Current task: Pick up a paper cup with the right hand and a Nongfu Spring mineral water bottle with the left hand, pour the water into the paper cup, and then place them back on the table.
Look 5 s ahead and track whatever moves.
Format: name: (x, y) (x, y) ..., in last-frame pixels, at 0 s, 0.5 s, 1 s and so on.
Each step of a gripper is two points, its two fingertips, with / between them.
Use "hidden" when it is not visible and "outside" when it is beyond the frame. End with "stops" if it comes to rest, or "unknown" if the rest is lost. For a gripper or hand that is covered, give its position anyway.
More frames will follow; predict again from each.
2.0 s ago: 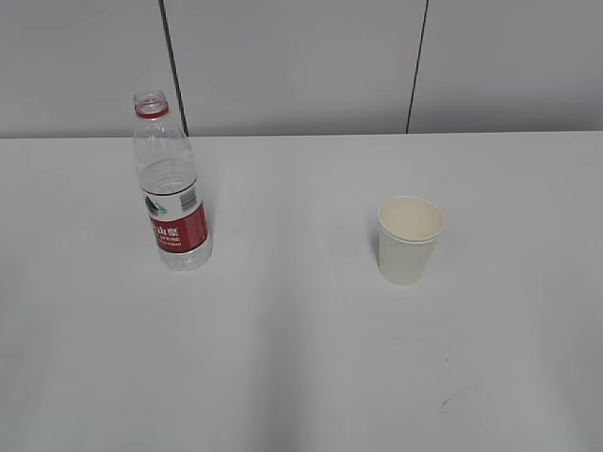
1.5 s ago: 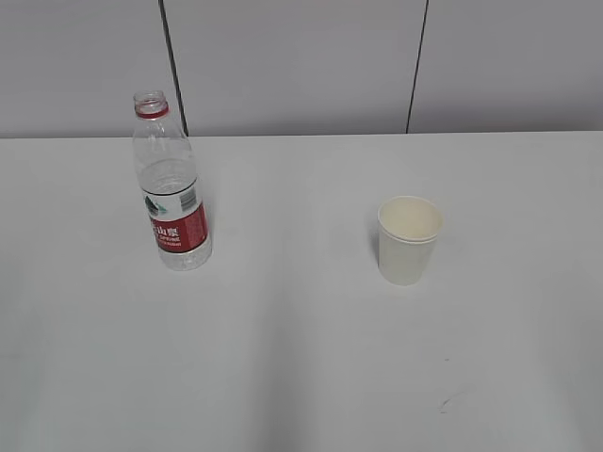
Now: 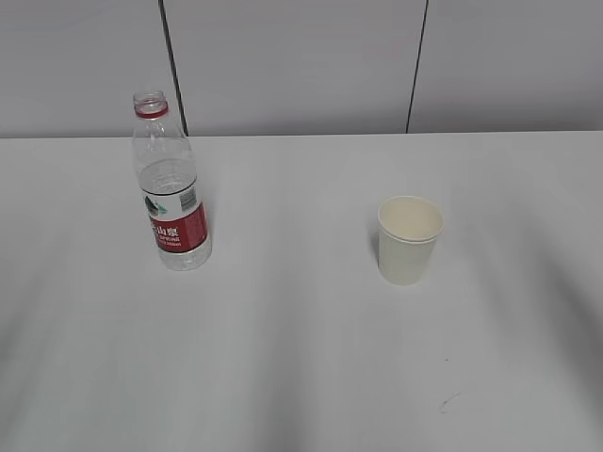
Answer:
white paper cup: (409, 240) (409, 240) (409, 240) (409, 240) (409, 240) (409, 240) (409, 240) (409, 240) (409, 240) (410, 235) (394, 231)
robot's left gripper: outside outside (26, 182)/(73, 201) (71, 198)/(112, 214) (116, 189)/(163, 206) (168, 189)/(209, 201) (179, 189)/(211, 198) (180, 190)/(211, 198) stops
robot's right gripper: outside (553, 180)/outside (515, 202)/(571, 187) (488, 218)/(539, 204) (473, 237)/(521, 221) (472, 237)/(521, 221) (461, 271)/(509, 256) (430, 284)/(473, 271) (405, 269)/(445, 256) (390, 255)/(427, 242) (369, 245)/(405, 230)

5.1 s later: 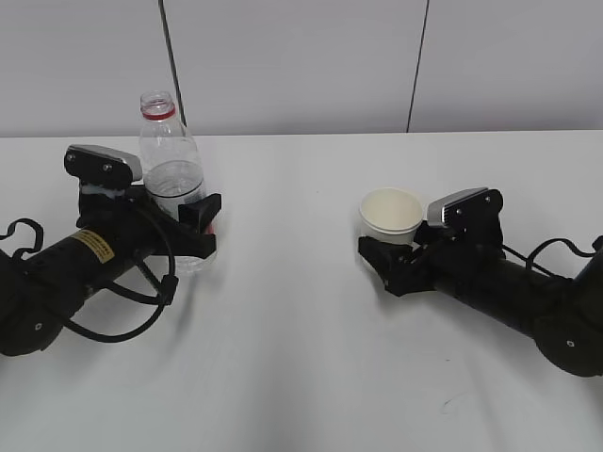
clear water bottle with red label: (176, 188) (195, 196) (205, 198) (204, 187) (200, 181) (191, 168) (178, 155) (169, 143) stops
white paper cup: (389, 230) (387, 233) (360, 255) (342, 263) (320, 271) (288, 269) (269, 258) (258, 262) (256, 255) (256, 250) (258, 246)
robot's left gripper: (185, 191)/(215, 200) (207, 199)/(235, 213) (215, 197)/(241, 216) (211, 187)/(235, 212) (211, 178)/(233, 207) (196, 144)/(218, 177) (184, 129)/(204, 164) (177, 109)/(197, 144) (178, 108)/(193, 144) (172, 105)/(185, 141) (168, 104)/(180, 140)
robot's right gripper: (367, 246)/(402, 231) (369, 247)/(399, 234) (340, 277)/(364, 255) (326, 278)/(345, 252) (308, 295)/(325, 267) (279, 286)/(296, 257) (254, 289)/(268, 258) (250, 286)/(264, 256) (250, 283)/(264, 253) (248, 273)/(262, 244) (249, 267)/(265, 239)

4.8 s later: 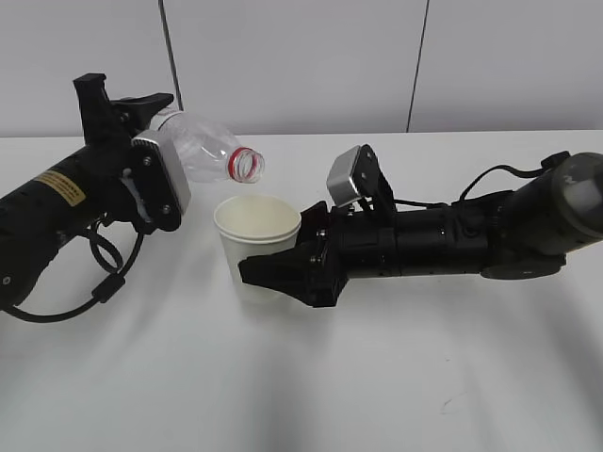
clear water bottle with red label: (169, 141) (167, 142) (164, 142) (162, 141) (162, 141) (162, 141) (160, 139) (160, 139) (160, 139) (159, 139) (151, 135)
white paper cup: (257, 248) (258, 245) (259, 245) (260, 245) (260, 245) (260, 244) (261, 242) (261, 241) (261, 241) (262, 236) (266, 231)
robot's left gripper: (171, 105)/(183, 141) (168, 104)/(179, 140) (165, 103)/(175, 139) (162, 102)/(171, 138) (161, 102)/(171, 138) (161, 102)/(170, 137) (160, 101)/(169, 136) (159, 101)/(168, 136) (159, 100)/(168, 136) (158, 100)/(169, 136) (154, 101)/(174, 136)
robot's right gripper: (248, 268)/(264, 240) (249, 265)/(266, 238) (250, 264)/(267, 237) (250, 264)/(267, 237) (250, 264)/(267, 237) (251, 264)/(267, 238) (251, 262)/(268, 235) (251, 260)/(268, 234) (251, 260)/(269, 233) (251, 257)/(269, 230) (253, 250)/(272, 223)

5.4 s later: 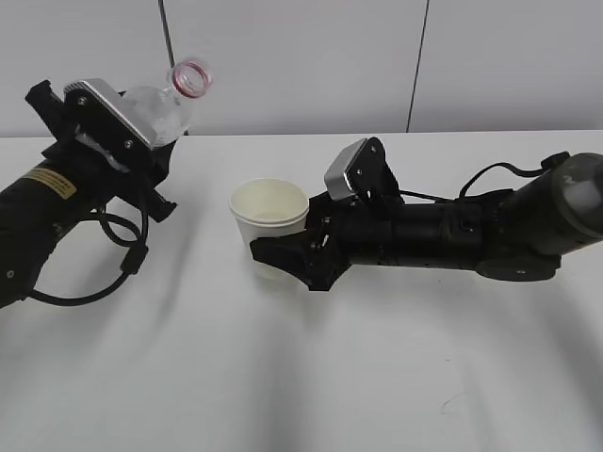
clear water bottle with red label: (143, 131) (143, 137) (142, 161) (142, 171) (142, 171) (142, 171) (147, 174) (153, 176) stops
white paper cup: (269, 228) (289, 208) (316, 182) (344, 167) (351, 180) (359, 192) stops
robot's left gripper: (138, 102)/(169, 131) (137, 127)/(172, 140) (147, 162)/(180, 171) (150, 174)/(182, 180) (150, 174)/(182, 180) (150, 174)/(182, 180) (155, 170)/(186, 176) (158, 178)/(188, 184) stops
robot's right gripper: (260, 246)/(281, 219) (276, 225)/(301, 204) (303, 193)/(334, 181) (335, 178)/(370, 171) (343, 202)/(377, 197) (343, 207)/(377, 201) (343, 207)/(377, 202) (343, 207)/(377, 202) (340, 209)/(379, 203) (341, 214)/(380, 207) (346, 224)/(385, 217)

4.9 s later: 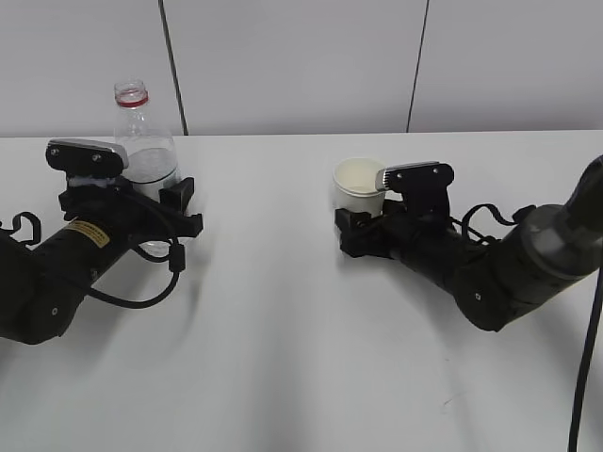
robot's left gripper: (158, 178)/(188, 184) (158, 178)/(188, 184) (148, 178)/(185, 183) (137, 165)/(181, 170) (108, 155)/(156, 160) (81, 144)/(133, 149) (52, 210)/(106, 217) (4, 250)/(64, 257) outside/(10, 313) outside outside
robot's right gripper: (344, 220)/(383, 213) (355, 222)/(395, 216) (387, 232)/(430, 221) (406, 234)/(452, 220) (421, 227)/(469, 212) (423, 220)/(473, 200) (442, 252)/(492, 232) (491, 299)/(547, 284) (549, 277)/outside (555, 280)/outside outside

